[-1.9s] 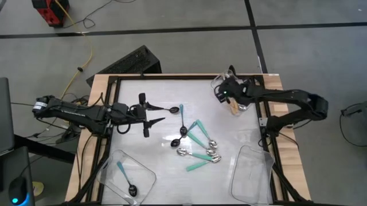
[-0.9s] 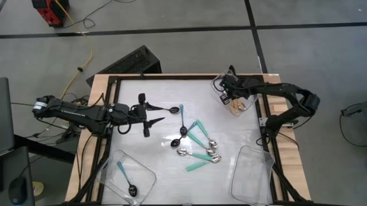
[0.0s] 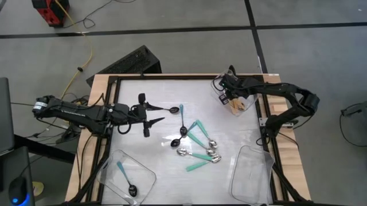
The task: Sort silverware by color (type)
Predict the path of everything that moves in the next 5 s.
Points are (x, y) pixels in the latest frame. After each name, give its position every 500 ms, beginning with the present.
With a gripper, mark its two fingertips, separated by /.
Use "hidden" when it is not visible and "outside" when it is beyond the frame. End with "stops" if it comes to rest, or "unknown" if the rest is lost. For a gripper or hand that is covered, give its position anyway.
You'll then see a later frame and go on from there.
robot's left gripper: (163, 109)/(165, 117) (163, 109)/(164, 117) (164, 116)/(165, 124) (156, 118)/(155, 127) (151, 131)/(149, 140) (155, 121)/(155, 130) (158, 114)/(159, 124) (162, 110)/(161, 120) (171, 108)/(171, 117) (171, 105)/(171, 114) (168, 103)/(170, 113)
robot's right gripper: (229, 94)/(233, 92) (229, 89)/(234, 86) (226, 92)/(230, 88) (247, 111)/(246, 106) (241, 136)/(236, 130) (230, 144)/(226, 138) stops

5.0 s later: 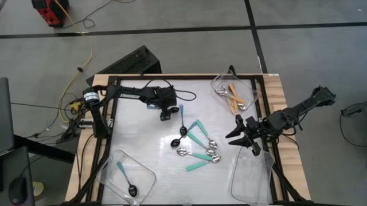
blue-handled black spoon: (163, 109) (163, 109) (163, 109) (163, 112) (166, 110) (171, 105) (164, 114) (158, 119) stops
robot's left gripper: (168, 103)/(170, 113) (167, 106)/(167, 115) (167, 111)/(168, 116) (167, 112)/(167, 112) (172, 108)/(172, 108) (177, 104)/(177, 104) (168, 113)/(168, 113) (161, 118)/(161, 118) (159, 120)/(159, 120) stops
robot's right gripper: (229, 144)/(225, 138) (229, 144)/(225, 138) (229, 144)/(225, 138) (229, 144)/(225, 138) (228, 144)/(225, 138) (226, 145)/(223, 138) (212, 142)/(211, 132) (191, 139)/(191, 126) (169, 133)/(171, 120) (156, 135)/(157, 122) (156, 132)/(158, 120)

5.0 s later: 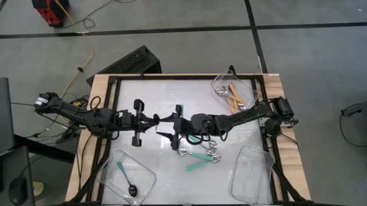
blue-handled black spoon: (157, 121) (156, 122) (157, 123) (159, 122) (160, 122) (159, 125) (150, 143) (141, 161) (133, 172) (131, 176) (133, 175)
robot's left gripper: (159, 122)/(159, 122) (159, 122)/(159, 122) (160, 124)/(160, 124) (160, 124)/(160, 124) (161, 121)/(161, 129) (153, 113)/(153, 123) (144, 107)/(145, 111) (137, 99)/(137, 99) (126, 93)/(126, 93) stops
robot's right gripper: (156, 132)/(158, 120) (155, 130)/(157, 118) (155, 128)/(156, 121) (156, 126)/(156, 124) (156, 125)/(156, 124) (162, 126)/(162, 124) (157, 144)/(157, 142) (142, 162)/(142, 161) (129, 177)/(128, 176) (131, 182)/(131, 181) (132, 178)/(132, 177)

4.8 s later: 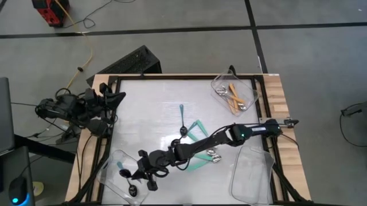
blue-handled black spoon: (132, 176) (134, 174) (135, 172) (136, 170) stops
robot's left gripper: (126, 94)/(126, 94) (126, 94)/(126, 94) (126, 94)/(126, 94) (126, 94)/(126, 94) (126, 94)/(126, 94) (126, 94)/(126, 94) (128, 96)/(128, 96) (130, 98)/(130, 98) (151, 112)/(151, 112) (170, 116)/(171, 118) (177, 113)/(182, 119)
robot's right gripper: (132, 180)/(131, 179) (133, 175)/(133, 174) (134, 175)/(134, 174) (135, 173)/(135, 172) (135, 172)/(135, 170) (135, 172)/(135, 169) (137, 168)/(136, 165) (176, 143)/(175, 140) (215, 137)/(214, 134) (227, 143)/(227, 139) (229, 144)/(228, 140)

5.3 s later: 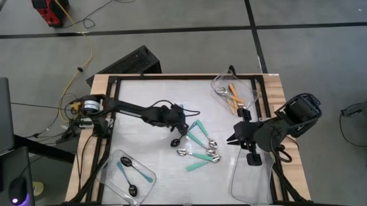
blue-handled black spoon: (183, 121) (183, 121) (183, 121) (183, 121) (183, 121) (183, 121) (184, 120) (185, 116) (181, 109) (164, 107) (145, 109)
robot's left gripper: (177, 116)/(183, 121) (180, 116)/(187, 120) (179, 116)/(186, 119) (179, 117)/(186, 120) (180, 120)/(186, 124) (182, 122)/(183, 123) (183, 123)/(183, 123) (185, 116)/(185, 116) (181, 108)/(181, 108) (162, 108)/(162, 108) (142, 110)/(142, 110)
robot's right gripper: (229, 144)/(228, 140) (226, 147)/(225, 143) (223, 150)/(222, 146) (223, 150)/(222, 146) (223, 150)/(222, 146) (223, 150)/(222, 146) (223, 150)/(222, 146) (223, 150)/(222, 146) (223, 150)/(222, 146) (231, 142)/(230, 138) (256, 122)/(256, 118)

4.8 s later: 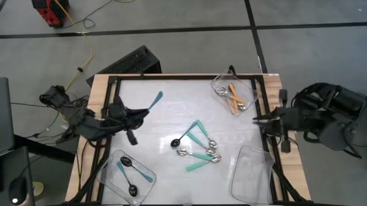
blue-handled black spoon: (149, 109) (139, 109) (140, 117) (146, 127) (154, 130) (163, 124) (160, 123) (163, 123) stops
robot's left gripper: (149, 110)/(149, 110) (138, 109)/(138, 109) (139, 117)/(139, 117) (148, 134)/(148, 134) (155, 131)/(155, 131) (163, 124)/(163, 124) (161, 123)/(161, 123) (165, 124)/(165, 124) stops
robot's right gripper: (252, 124)/(252, 120) (249, 124)/(250, 121) (245, 125)/(246, 122) (229, 144)/(229, 141) (205, 138)/(204, 134) (189, 129)/(189, 123) (178, 128)/(178, 118) (171, 126)/(172, 116) (171, 127)/(171, 115) stops

